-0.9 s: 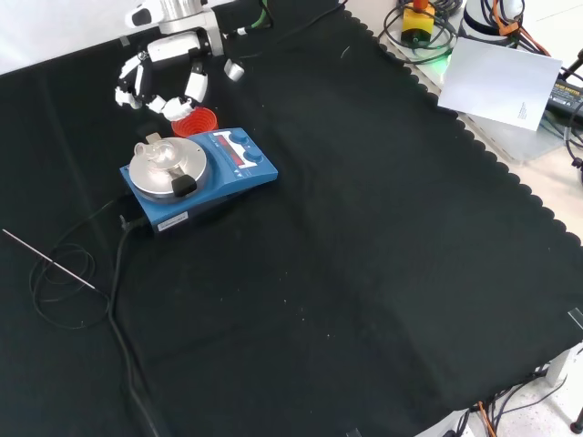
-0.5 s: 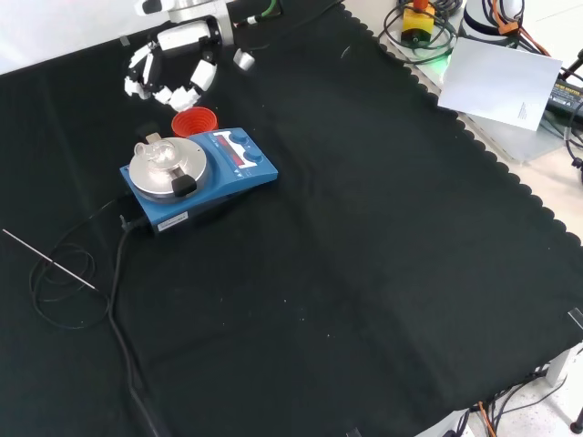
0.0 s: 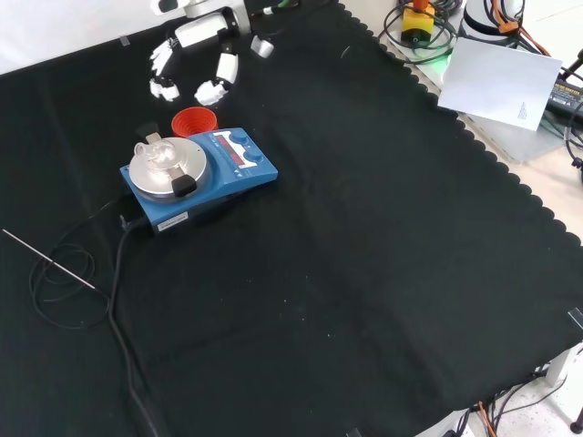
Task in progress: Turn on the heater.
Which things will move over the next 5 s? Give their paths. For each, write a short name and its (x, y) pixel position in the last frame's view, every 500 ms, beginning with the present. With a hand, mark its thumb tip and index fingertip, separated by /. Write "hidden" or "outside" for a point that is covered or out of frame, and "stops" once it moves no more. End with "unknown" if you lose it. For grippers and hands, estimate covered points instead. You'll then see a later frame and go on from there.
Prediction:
white five-fingered robot hand: (201, 97)/(158, 93) (243, 95)/(210, 99) (260, 101)/(224, 111) (277, 107)/(238, 124) (288, 108)/(247, 129) (295, 108)/(253, 132) (298, 113)/(256, 139) (299, 118)/(258, 145) (297, 119)/(256, 145) stops

